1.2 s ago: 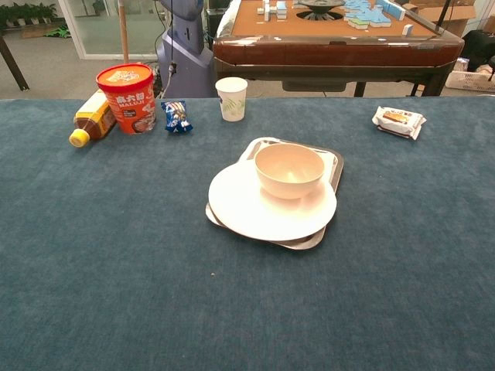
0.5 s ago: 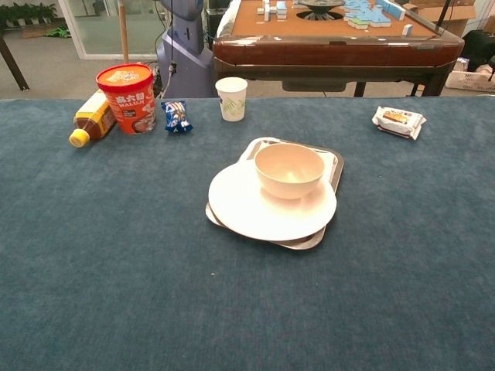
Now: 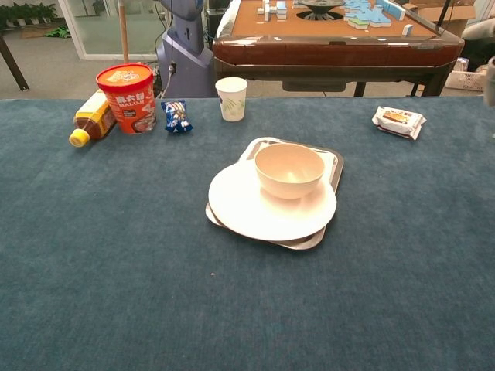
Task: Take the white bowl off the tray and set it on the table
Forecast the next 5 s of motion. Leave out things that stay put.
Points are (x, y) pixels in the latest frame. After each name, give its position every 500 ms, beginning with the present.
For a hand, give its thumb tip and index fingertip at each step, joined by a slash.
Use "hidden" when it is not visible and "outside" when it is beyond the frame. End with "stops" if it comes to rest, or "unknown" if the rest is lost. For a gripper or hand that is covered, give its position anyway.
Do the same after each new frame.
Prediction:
off-white bowl: (289, 171) (289, 171) (289, 171) (289, 171) (288, 170) (287, 169) (297, 165) (295, 159) (284, 174) (274, 209) (271, 235)
five-fingered robot hand: (493, 136)/(490, 104) (381, 158)/(376, 137) (347, 170)/(343, 155) (333, 180)/(328, 162) (319, 186)/(314, 168) (306, 184)/(304, 172) (306, 179)/(304, 170) (300, 175)/(300, 164) (297, 193)/(296, 182) (299, 233)/(296, 220) (302, 260)/(298, 247)

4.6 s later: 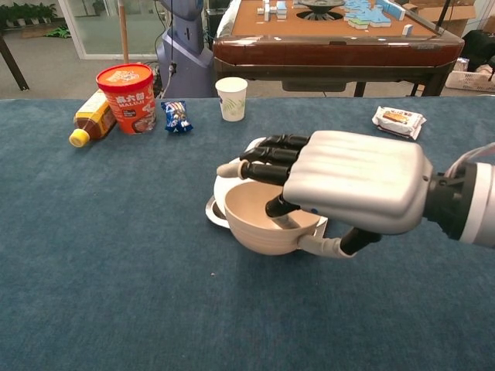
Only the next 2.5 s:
off-white bowl: (272, 217) (271, 240) (275, 260) (285, 272) (290, 275) (290, 275)
five-fingered robot hand: (300, 242)/(296, 228) (303, 264)/(299, 251) (312, 283)/(304, 269) (338, 292)/(310, 264) (390, 257)/(343, 210) (430, 206)/(391, 151)

